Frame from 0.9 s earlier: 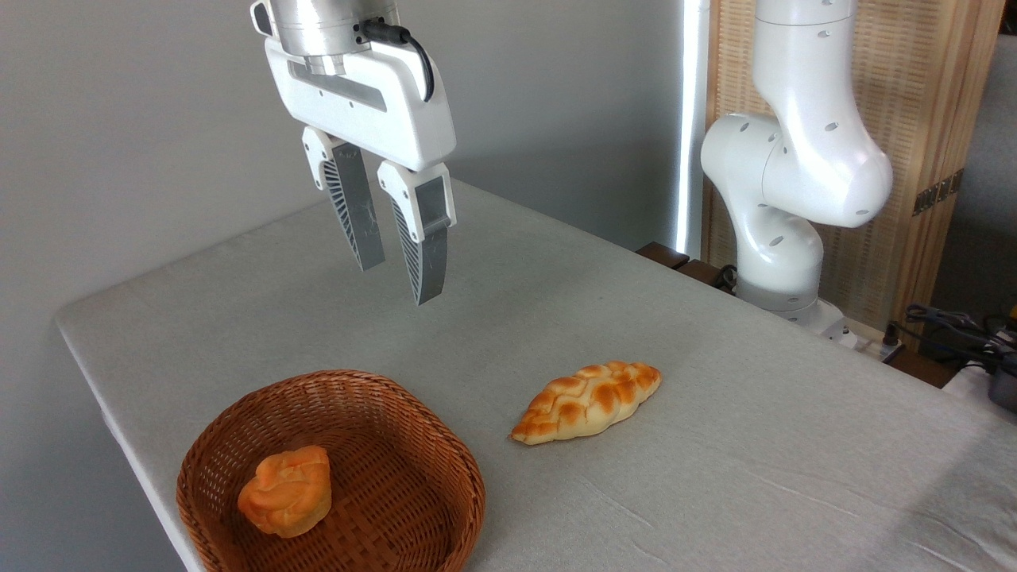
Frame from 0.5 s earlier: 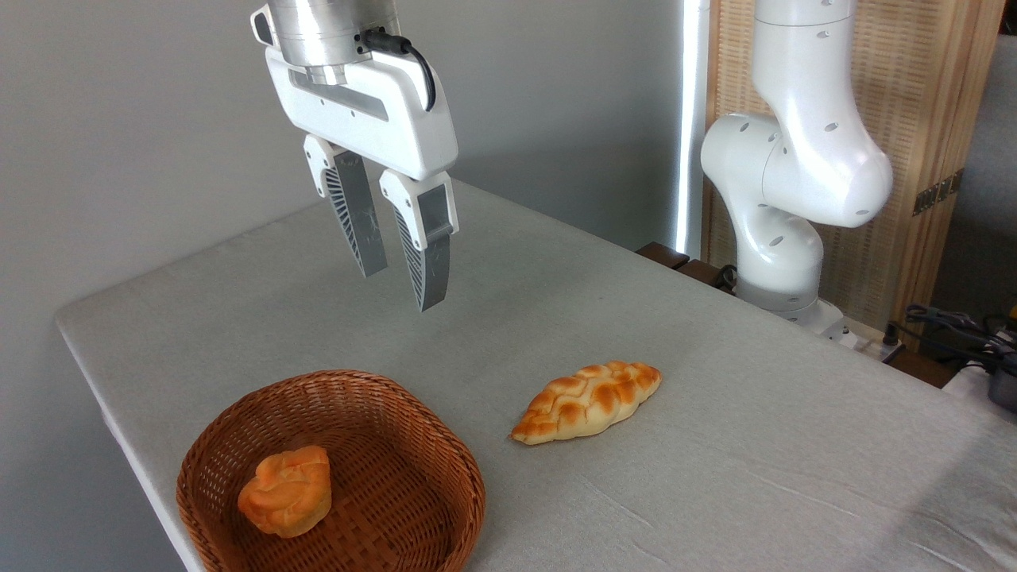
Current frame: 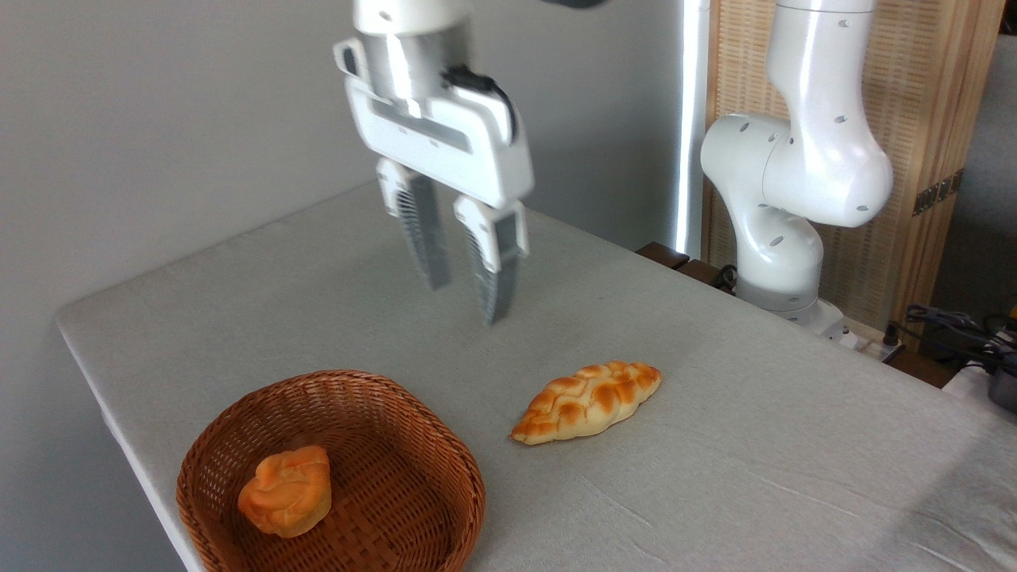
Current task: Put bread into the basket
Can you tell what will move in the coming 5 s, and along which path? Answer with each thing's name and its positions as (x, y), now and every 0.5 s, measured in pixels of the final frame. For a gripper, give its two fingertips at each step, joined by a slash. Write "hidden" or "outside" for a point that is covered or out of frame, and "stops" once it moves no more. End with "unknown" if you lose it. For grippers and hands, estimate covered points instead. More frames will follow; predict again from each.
long braided bread: (586, 400) (586, 400) (586, 400) (586, 400) (586, 400) (586, 400) (584, 400) (538, 361) (422, 375) (335, 431) (312, 444)
robot gripper: (440, 286)/(496, 321) (558, 350)/(604, 394) (569, 360)/(606, 408) (578, 363)/(607, 412) (584, 367)/(608, 415) (585, 371)/(608, 418) (586, 379)/(602, 413) (543, 341)/(555, 364) (436, 349)/(445, 374) (355, 400)/(361, 432) (335, 414)/(340, 449)

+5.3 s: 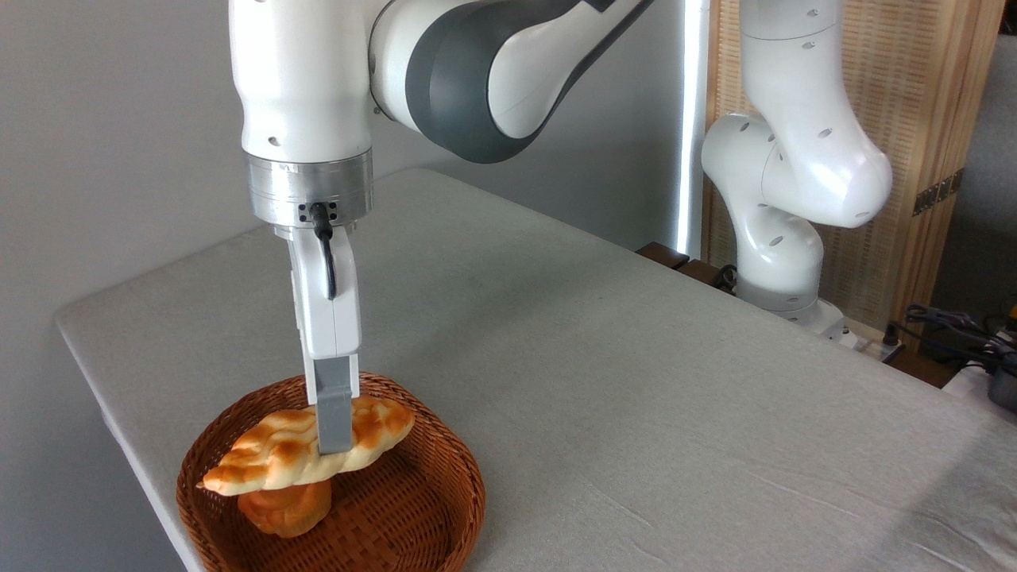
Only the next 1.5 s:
long braided bread: (307, 445) (350, 532) stops
robot gripper: (331, 416)/(335, 451) (318, 419)/(327, 481) (359, 329)/(404, 377) (379, 281)/(437, 319)

